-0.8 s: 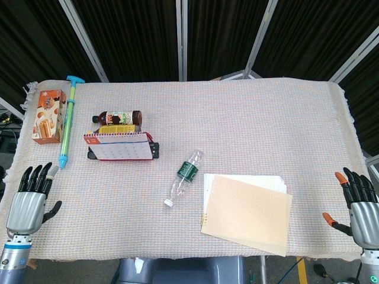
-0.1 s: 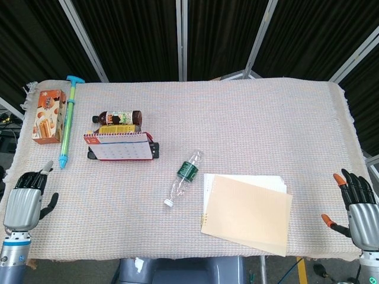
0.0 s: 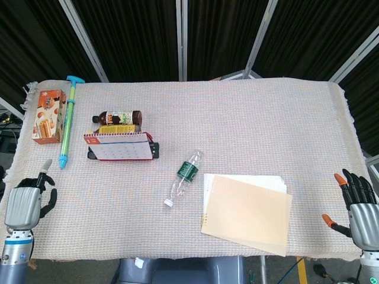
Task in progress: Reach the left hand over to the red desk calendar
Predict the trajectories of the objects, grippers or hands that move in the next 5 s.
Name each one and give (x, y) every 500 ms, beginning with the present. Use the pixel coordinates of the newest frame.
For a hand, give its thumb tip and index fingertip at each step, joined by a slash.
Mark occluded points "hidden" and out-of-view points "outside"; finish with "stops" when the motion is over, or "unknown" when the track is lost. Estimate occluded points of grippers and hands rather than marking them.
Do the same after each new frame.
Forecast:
red desk calendar: (121, 146) (121, 146) (121, 146) (121, 146) (123, 146) (126, 146) (125, 141) stops
left robot hand: (54, 190)/(50, 160) (85, 183)/(83, 158) (96, 181)/(93, 158) (103, 179)/(99, 157) (108, 177)/(104, 155) (120, 175)/(116, 152) (118, 166)/(119, 141) (113, 140)/(116, 112) (115, 137)/(117, 105) (116, 149)/(120, 113) (114, 150)/(119, 115)
right robot hand: (324, 215)/(336, 175) (326, 214)/(339, 173) (328, 213)/(342, 172) (329, 212)/(344, 171) (327, 212)/(343, 172) (328, 213)/(344, 172) (328, 213)/(344, 172) (330, 211)/(348, 170) (333, 209)/(352, 168) stops

